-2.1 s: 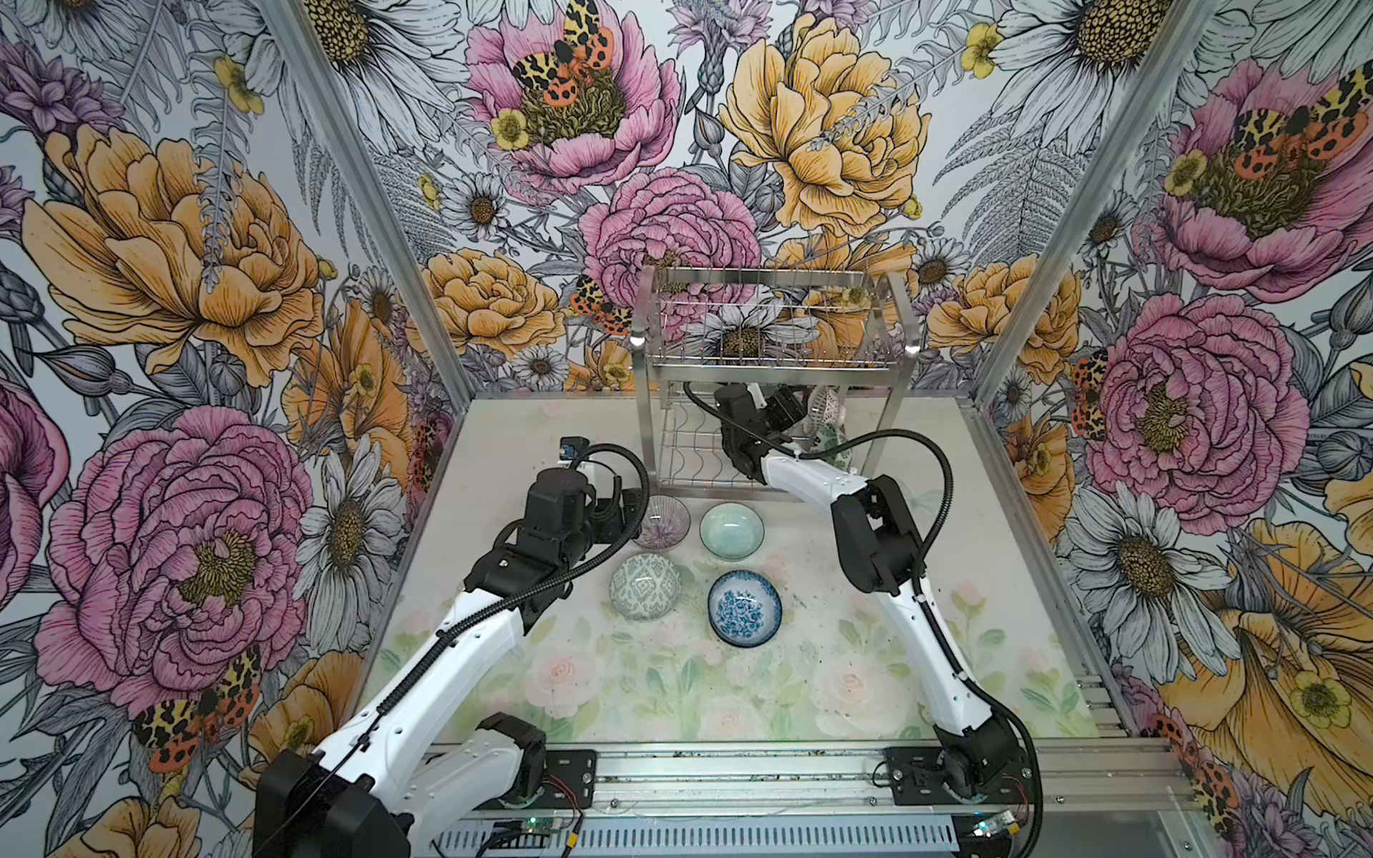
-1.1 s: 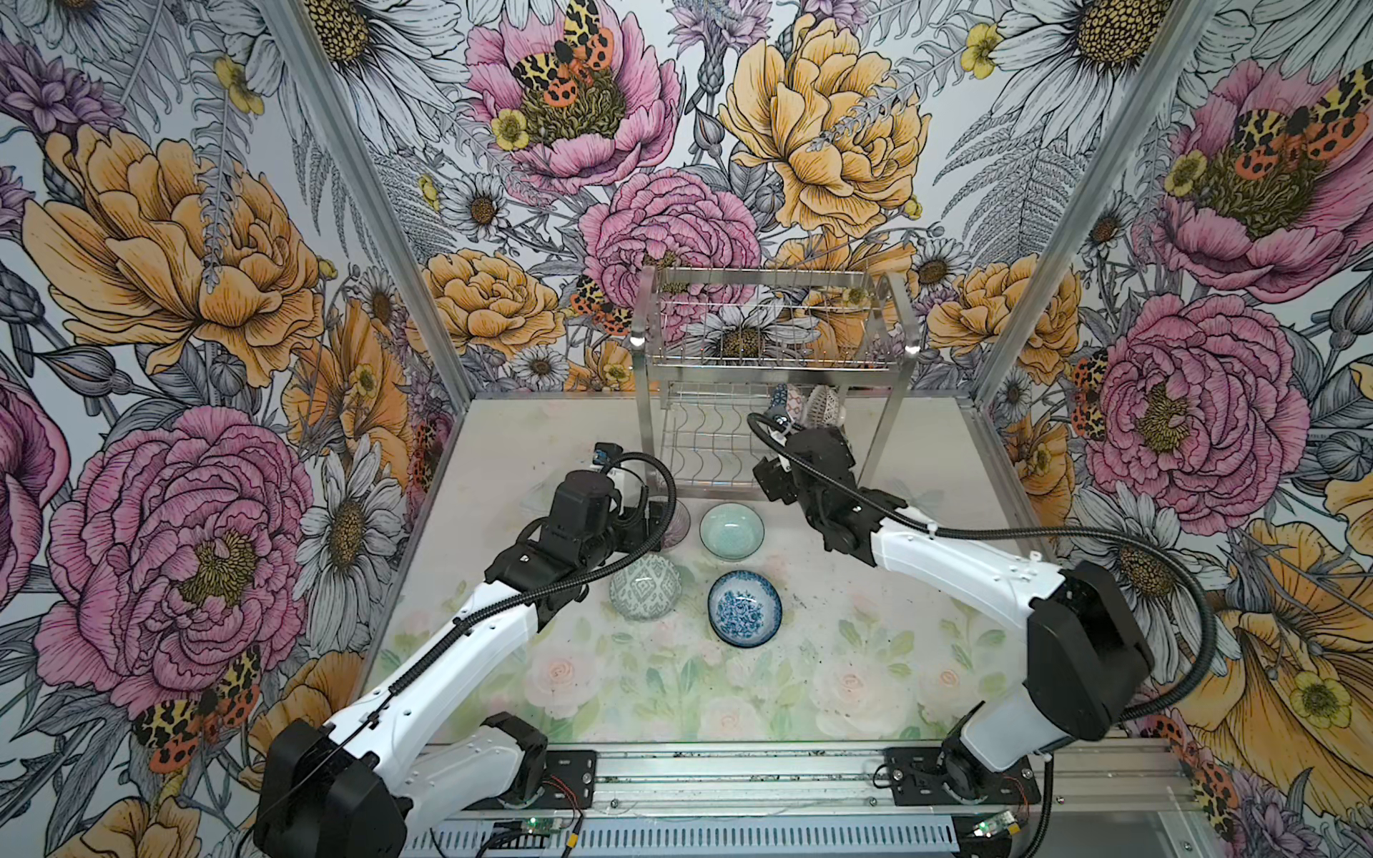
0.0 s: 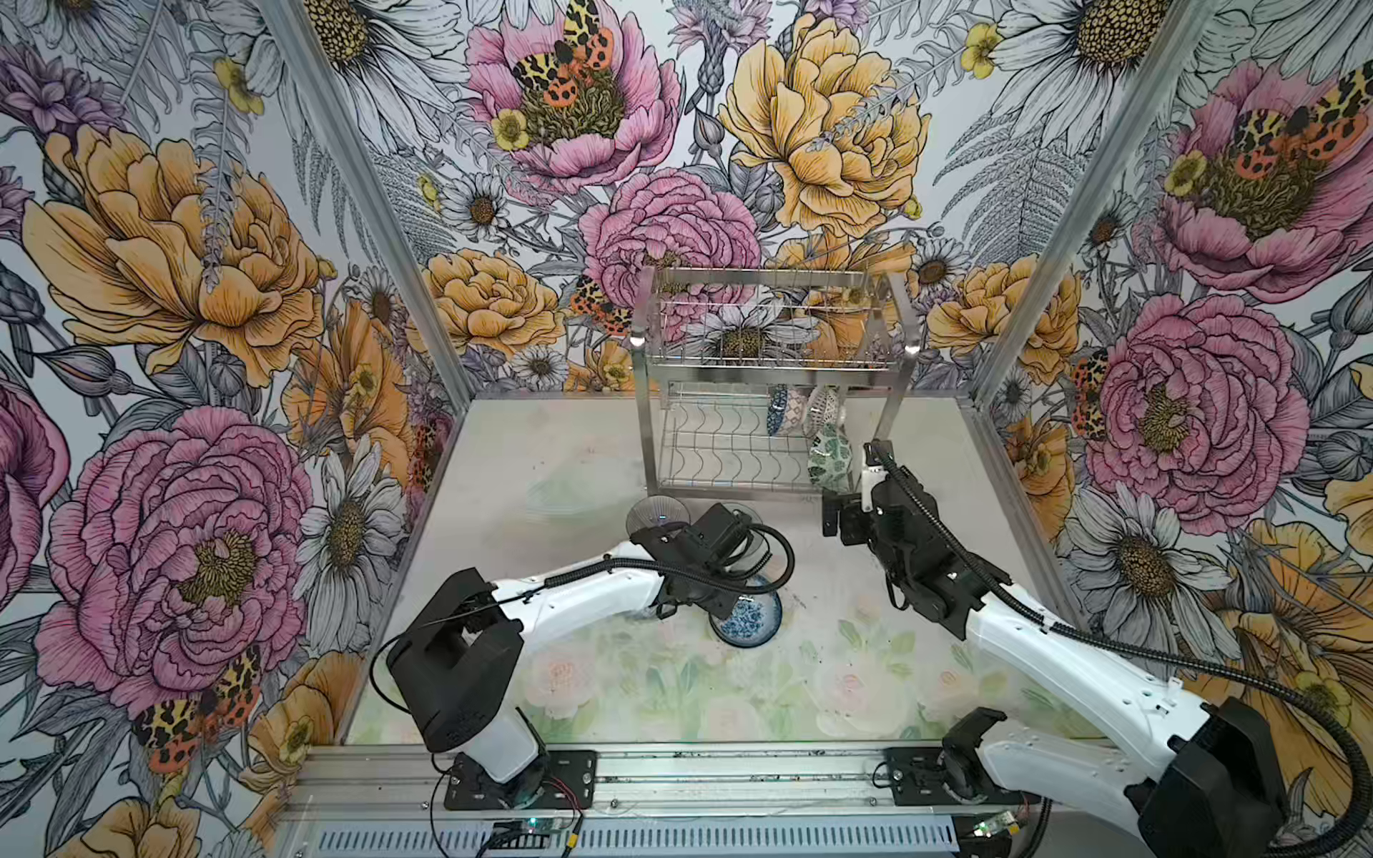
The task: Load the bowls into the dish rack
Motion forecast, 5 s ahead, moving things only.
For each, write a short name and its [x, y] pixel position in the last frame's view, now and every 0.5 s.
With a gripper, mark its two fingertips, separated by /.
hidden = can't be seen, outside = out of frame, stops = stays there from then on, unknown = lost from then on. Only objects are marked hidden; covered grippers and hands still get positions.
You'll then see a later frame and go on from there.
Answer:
blue and white floral bowl: [744, 609] [744, 609] [743, 602] [738, 540] [728, 474] [732, 473] [732, 477] [752, 475] [768, 468] hidden hidden
left gripper: [719, 616]/[732, 601] [716, 611]/[725, 603] [715, 603]/[724, 595] [715, 543]/[717, 536] [712, 482]/[705, 474] [715, 479]/[704, 470] [716, 484]/[700, 473] [699, 481]/[675, 472] [654, 477]/[629, 471] stops
right gripper: [826, 498]/[850, 504] [826, 498]/[850, 504] [825, 498]/[849, 504] [800, 489]/[824, 494] [760, 475]/[786, 477] [752, 477]/[767, 473] [753, 478]/[764, 474] [770, 482]/[781, 476] [789, 462]/[799, 458] [802, 448]/[813, 444] [802, 444]/[813, 440]

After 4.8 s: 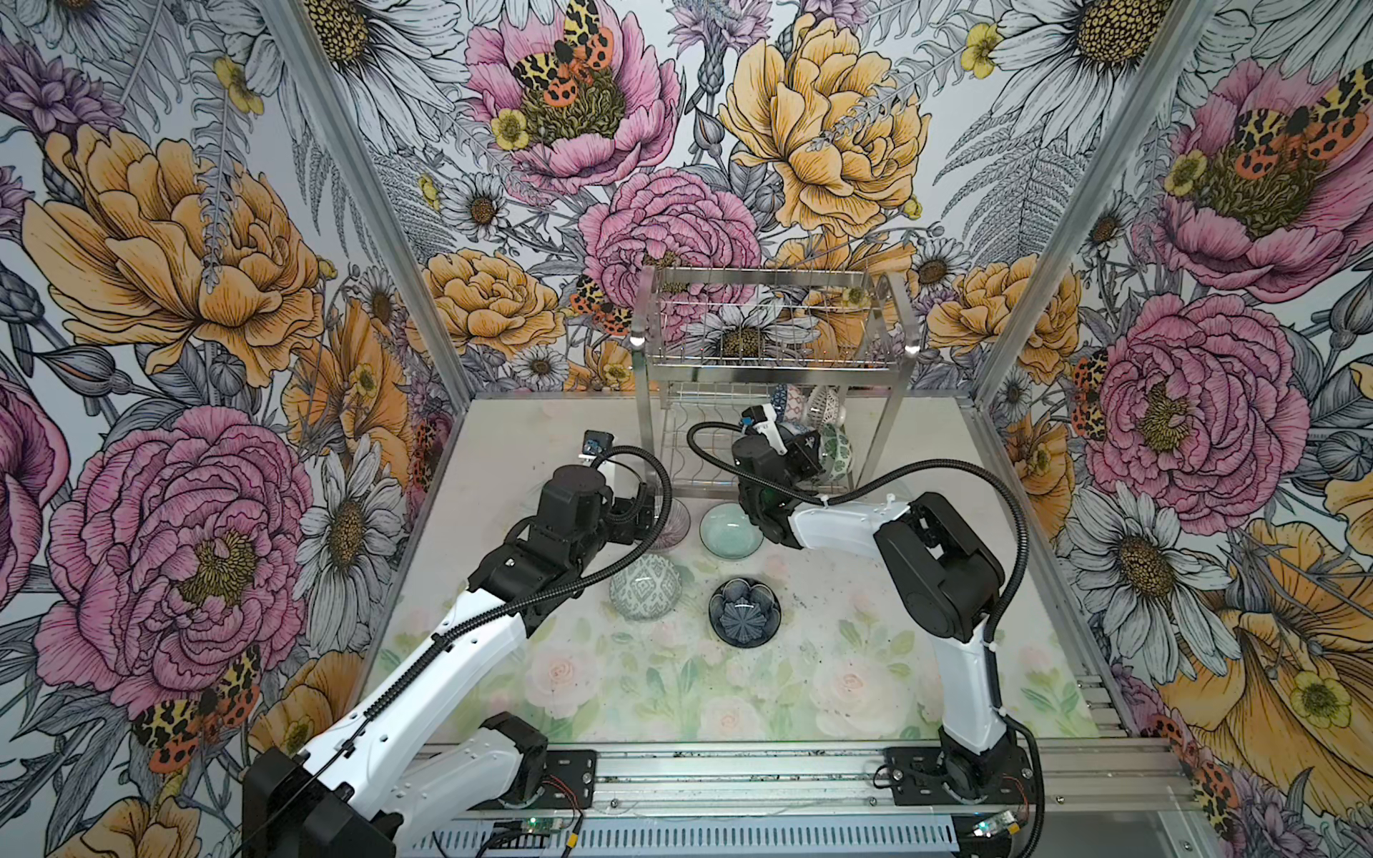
left gripper: [648, 485]/[622, 476] [648, 483]/[622, 476] [646, 483]/[620, 476] [648, 483]/[622, 476] [648, 483]/[622, 476] [650, 483]/[624, 476] [653, 481]/[629, 475] [644, 493]/[625, 481] [646, 515]/[633, 500] [644, 532]/[644, 516] [636, 535]/[646, 521]
right gripper: [804, 444]/[815, 440] [798, 444]/[809, 440] [798, 442]/[809, 438] [798, 442]/[809, 438] [793, 442]/[809, 440] [790, 444]/[807, 441] [792, 437]/[812, 436] [764, 468]/[785, 463] [773, 475]/[796, 477] [791, 472]/[815, 479] [794, 474]/[817, 480]

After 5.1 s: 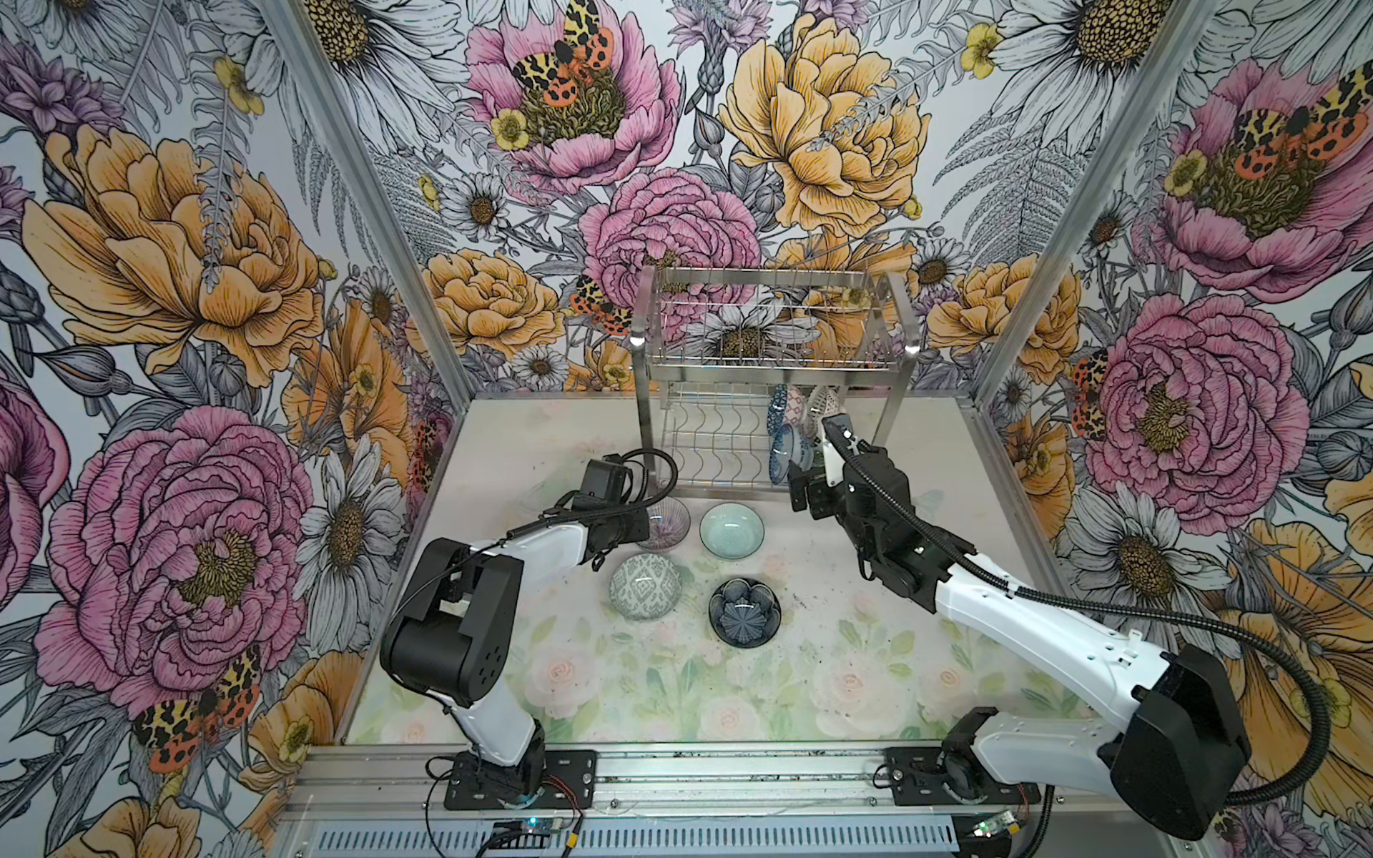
pink bowl: [659, 523] [662, 523] [672, 517] [698, 494] [723, 483] [729, 483] [732, 483] [730, 472] [734, 463] hidden hidden
left gripper: [635, 534]/[646, 521] [637, 532]/[646, 521] [647, 523]/[651, 514] [675, 496]/[672, 487] [704, 478]/[697, 470] [710, 478]/[704, 470] [717, 476]/[701, 461] [694, 476]/[675, 464] [671, 487]/[649, 476] [645, 496]/[621, 486] [641, 498]/[615, 490]
right gripper: [794, 474]/[817, 480] [795, 475]/[819, 482] [789, 474]/[814, 481] [765, 465]/[792, 474] [740, 476]/[766, 478] [747, 480]/[762, 476] [753, 480]/[762, 476] [745, 476]/[755, 470] [738, 457]/[749, 452] [743, 420]/[756, 419] [747, 396]/[760, 394]

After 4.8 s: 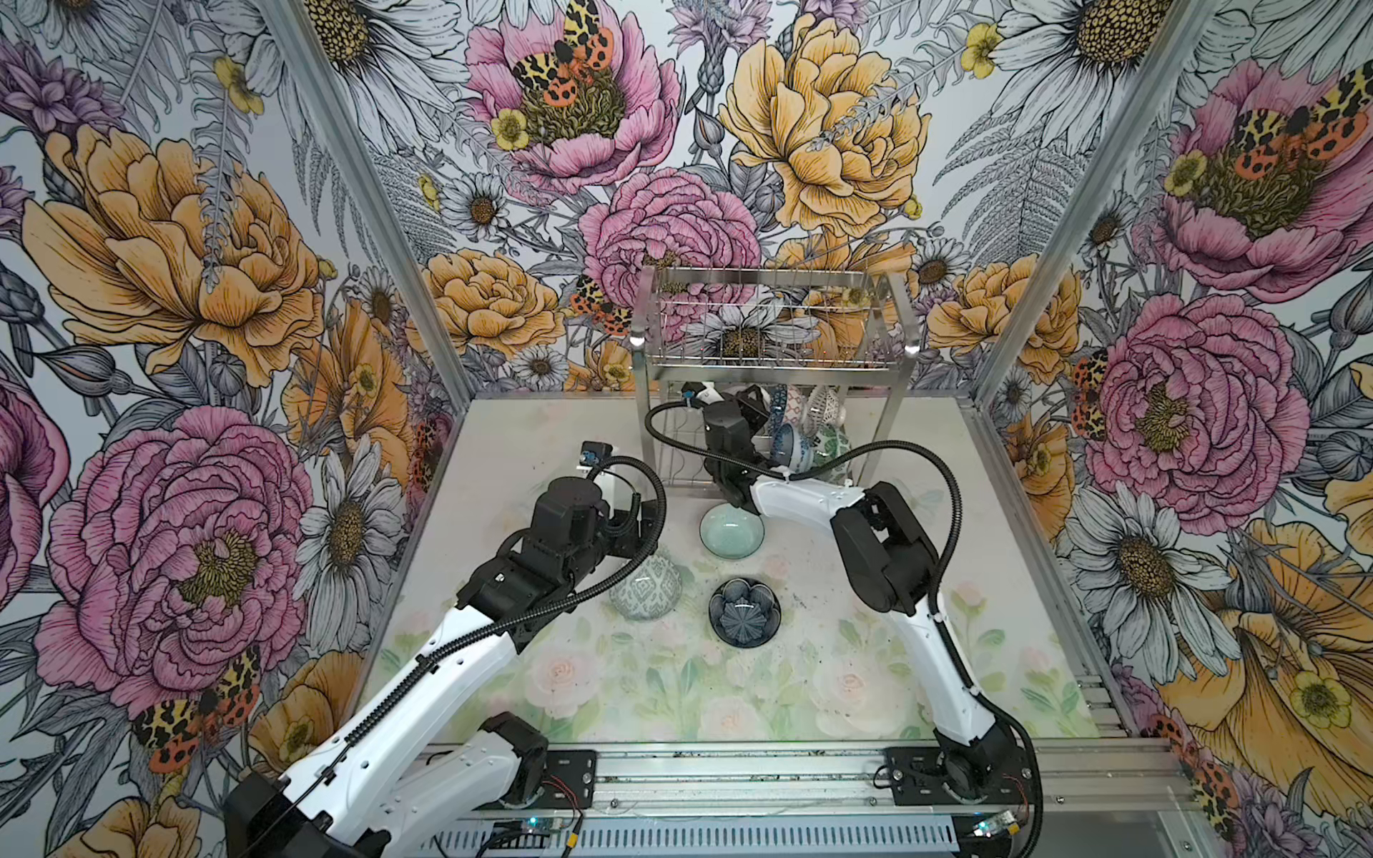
left gripper: [641, 500]/[616, 491] [640, 496]/[614, 487] [638, 492]/[612, 483] [639, 493]/[613, 484] [639, 493]/[614, 485] [639, 493]/[614, 485] [648, 498]/[625, 485] [652, 520]/[636, 502] [642, 581]/[640, 562] [636, 600]/[644, 583] [630, 598]/[639, 586]
right gripper: [747, 397]/[759, 395] [748, 396]/[760, 394] [748, 395]/[761, 393] [749, 395]/[762, 393] [740, 393]/[758, 394] [748, 393]/[769, 395] [765, 408]/[787, 414] [764, 444]/[787, 449] [750, 487]/[773, 486] [787, 484]/[810, 489] [804, 484]/[828, 490]

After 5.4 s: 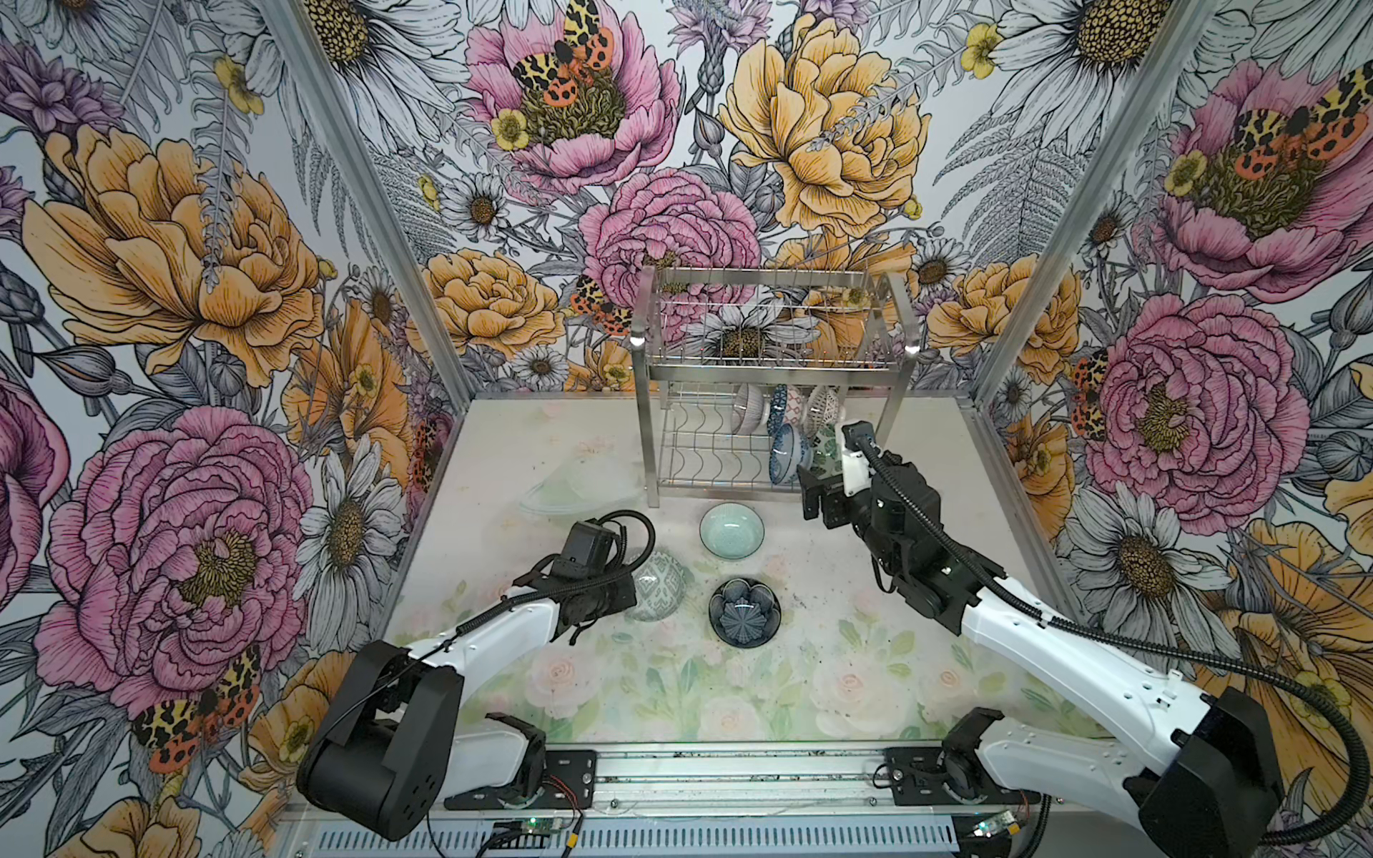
grey-green patterned bowl: [650, 586] [671, 543] [712, 480] [726, 479] [734, 478] [736, 472] [740, 457] hidden hidden hidden hidden
left gripper: [626, 594]/[633, 586] [651, 549]/[653, 540] [699, 480]/[693, 472] [715, 478]/[708, 469] [728, 474]/[716, 463] [705, 474]/[686, 461] [639, 478]/[614, 472] stops
right gripper: [804, 485]/[828, 491] [787, 481]/[814, 490] [753, 474]/[787, 487] [756, 477]/[775, 479] [757, 478]/[768, 474] [755, 475]/[766, 470] [749, 465]/[759, 459] [753, 447]/[763, 444] [758, 431]/[769, 431] stops

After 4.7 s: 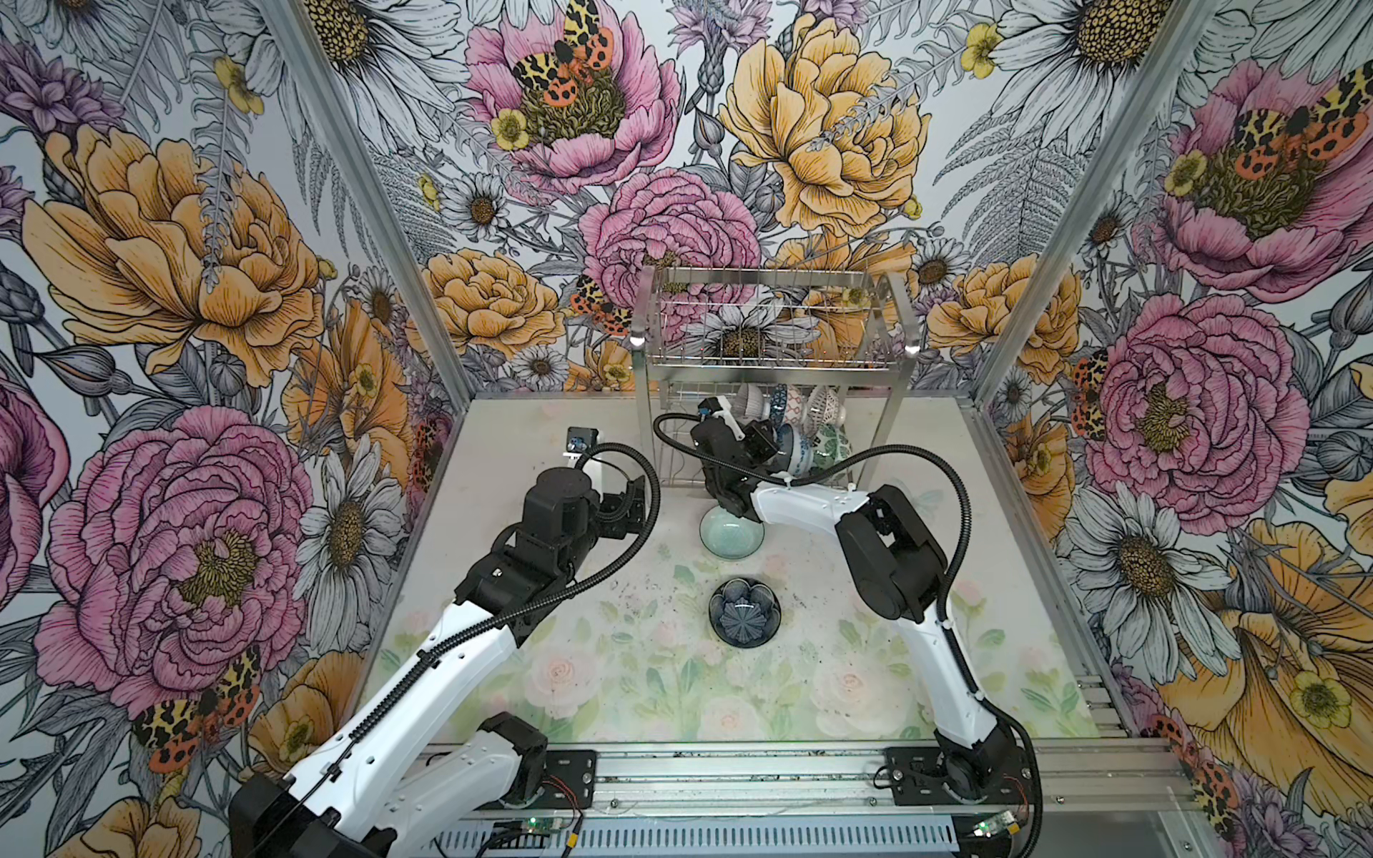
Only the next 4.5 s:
left gripper: [639, 480]/[614, 474] [639, 480]/[614, 474] [639, 481]/[614, 474] [639, 483]/[614, 476] [639, 483]/[614, 476] [652, 487]/[631, 480] [687, 518]/[675, 503] [714, 551]/[719, 528] stops
right gripper: [755, 431]/[766, 431] [755, 431]/[766, 431] [752, 438]/[766, 438] [751, 438]/[769, 439] [762, 430]/[782, 433] [725, 472]/[747, 468] [762, 489]/[786, 494] [785, 489]/[809, 498] stops

